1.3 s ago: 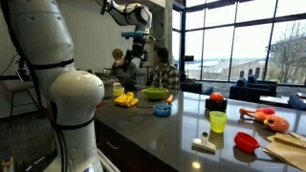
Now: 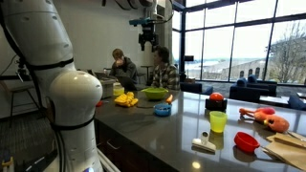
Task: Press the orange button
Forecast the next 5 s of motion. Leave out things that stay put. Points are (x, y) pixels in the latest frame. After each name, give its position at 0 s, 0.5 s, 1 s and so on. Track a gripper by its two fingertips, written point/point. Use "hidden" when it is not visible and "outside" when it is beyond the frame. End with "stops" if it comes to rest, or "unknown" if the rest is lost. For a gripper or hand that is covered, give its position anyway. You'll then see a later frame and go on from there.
gripper: (153, 53)/(143, 52) (166, 48)/(158, 46) (185, 49)/(178, 47) (191, 55)/(185, 53) (187, 61)/(182, 59) (192, 65)/(188, 65) (192, 70)/(189, 71) (191, 72)/(189, 72) (195, 72)/(196, 71) (201, 73)/(204, 73) (196, 73)/(201, 73)

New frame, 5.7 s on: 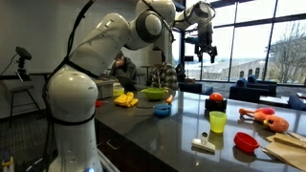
gripper: (201, 63)/(213, 64) (199, 78)/(212, 80) (195, 82)/(208, 83) (204, 80)/(218, 78) (203, 81)/(217, 80) (204, 82)/(218, 81) (211, 90)/(219, 90) (215, 90)/(216, 90) (213, 84)/(213, 84) (213, 83)/(213, 83) (214, 86)/(214, 86)

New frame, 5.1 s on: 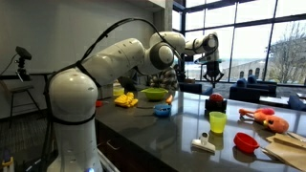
gripper: (214, 88)/(214, 88) (214, 95)/(214, 95) (211, 97)/(211, 97) (216, 93)/(217, 93) (220, 91)/(220, 91) (216, 90)/(216, 90) (216, 91)/(216, 91) (217, 93)/(218, 93) (217, 94)/(217, 94) stops

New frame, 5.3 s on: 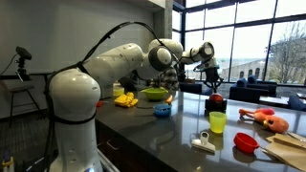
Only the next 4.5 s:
gripper: (216, 93)/(216, 93) (216, 87)/(216, 87) (216, 91)/(216, 91) (215, 95)/(216, 95) (215, 94)/(215, 94) (215, 92)/(215, 92) (214, 97)/(214, 97) (214, 93)/(214, 93) (209, 81)/(209, 81) (204, 73)/(207, 74)

